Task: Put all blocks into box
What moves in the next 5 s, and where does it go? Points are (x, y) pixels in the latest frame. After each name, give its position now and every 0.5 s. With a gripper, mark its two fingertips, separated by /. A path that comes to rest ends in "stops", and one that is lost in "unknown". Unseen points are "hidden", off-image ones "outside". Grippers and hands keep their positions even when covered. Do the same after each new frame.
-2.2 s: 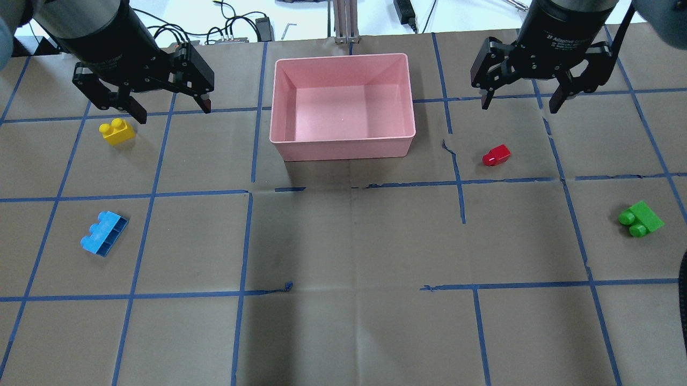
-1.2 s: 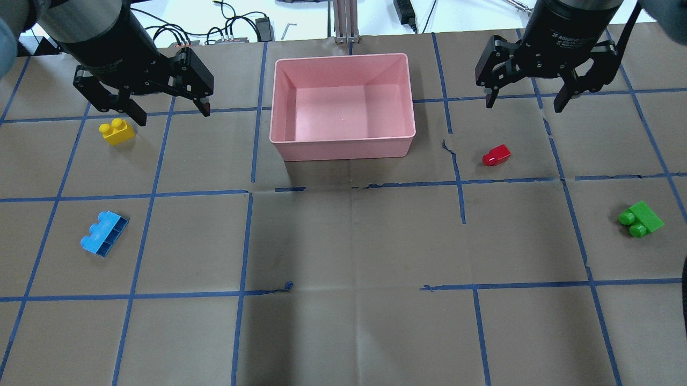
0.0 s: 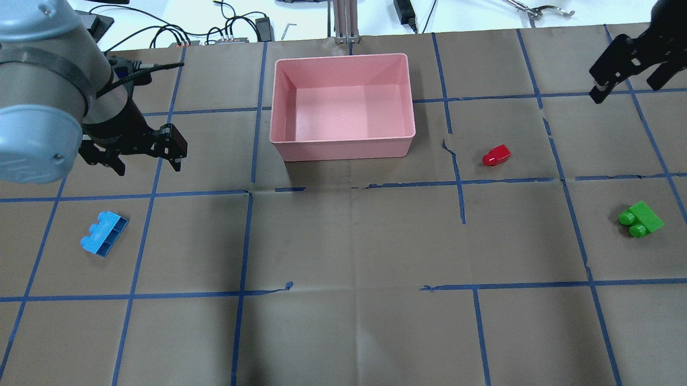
blue block: (104, 233) (104, 233) (104, 233) (104, 233) (104, 233) (104, 233) (104, 233) (106, 234) (107, 220) (112, 200) (142, 162)
green block: (641, 219) (641, 219) (641, 219) (641, 219) (641, 219) (641, 219) (641, 219) (641, 219) (641, 219) (643, 216) (654, 199)
robot's left gripper: (125, 172)/(176, 168) (112, 201)/(161, 200) (98, 208)/(145, 206) (87, 196)/(130, 202) (69, 202)/(102, 213) (80, 208)/(104, 222) (90, 218)/(112, 232) (98, 226)/(118, 238) (102, 226)/(115, 234) (110, 205)/(113, 206) (139, 166)/(141, 167)
robot's right gripper: (595, 99)/(648, 87) (669, 111)/outside outside outside (665, 212)/outside (648, 218)/(682, 201) (638, 224)/(667, 206) (632, 228)/(659, 209) (628, 232)/(653, 214) (632, 230)/(649, 218) (644, 215)/(662, 202)

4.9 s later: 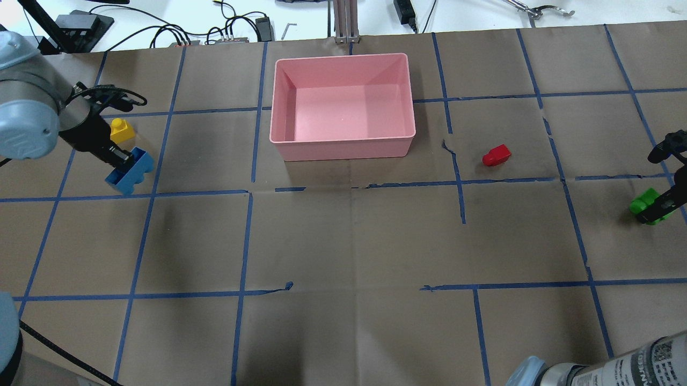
blue block: (130, 172) (195, 119) (263, 91) (307, 91) (319, 103) stops
green block: (651, 207) (670, 162) (665, 122) (638, 91) (576, 76) (498, 72) (422, 59) (380, 67) (371, 105) (367, 119) (366, 120)
robot's left gripper: (130, 176)/(132, 177) (193, 124)/(196, 124) (263, 87)/(266, 86) (292, 85)/(302, 81) (265, 85)/(298, 77) (214, 80)/(243, 85) (175, 78)/(193, 98) (122, 96)/(137, 115) (105, 109)/(118, 129) (116, 126)/(127, 145) (118, 133)/(123, 141)
robot's right gripper: (640, 220)/(658, 207) (659, 176)/(680, 162) (653, 133)/(678, 121) (618, 98)/(649, 92) (548, 84)/(582, 83) (480, 86)/(514, 87) (398, 62)/(428, 62) (361, 73)/(387, 74) (356, 89)/(382, 90) (349, 79)/(388, 81) (373, 66)/(418, 67)

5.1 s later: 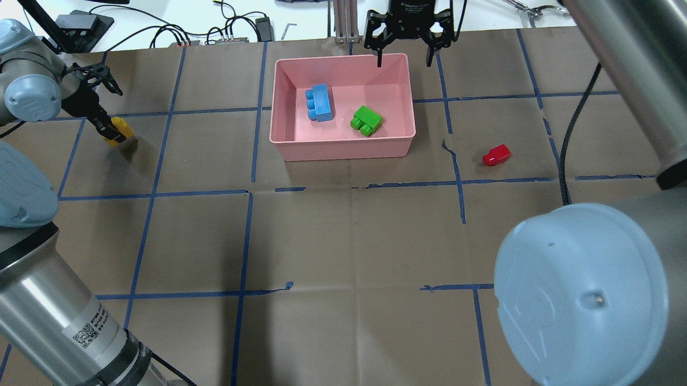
yellow block: (118, 131) (137, 117) (186, 103) (223, 98) (303, 95) (347, 109) (343, 123) (333, 135) stops
robot's left gripper: (118, 132)/(123, 140) (137, 121)/(144, 127) (186, 104)/(198, 107) (244, 93)/(258, 91) (300, 100)/(313, 93) (342, 116)/(355, 108) (317, 117)/(351, 102) (273, 111)/(314, 99) (227, 108)/(277, 100) (180, 118)/(236, 120) (145, 116)/(202, 114)
robot's right gripper: (382, 66)/(427, 66) (451, 78)/(499, 76) (490, 87)/(537, 86) (492, 107)/(534, 107) (486, 132)/(524, 126) (486, 138)/(524, 133) (490, 140)/(529, 147) (489, 135)/(520, 156) (487, 143)/(517, 164) (487, 155)/(513, 174) (487, 155)/(503, 168)

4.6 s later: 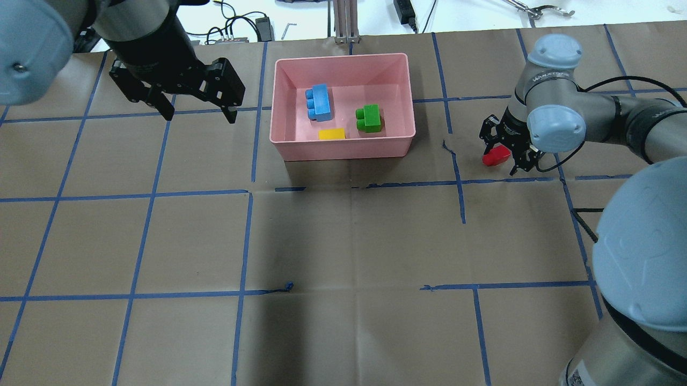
red block: (496, 155) (496, 155) (499, 138) (501, 111) (436, 93) (368, 75) (364, 96) (354, 95) (346, 91) stops
robot's left gripper: (174, 117)/(230, 119) (144, 116)/(201, 114) (140, 115)/(198, 113) (138, 116)/(196, 113) stops
robot's right gripper: (487, 155)/(512, 174) (487, 156)/(501, 167) (491, 141)/(502, 150) (482, 92)/(493, 102) (411, 71)/(425, 80) (353, 79)/(367, 84) (342, 84)/(370, 89) (345, 71)/(384, 78) (401, 82)/(446, 83) (473, 111)/(528, 109) (486, 121)/(546, 119)

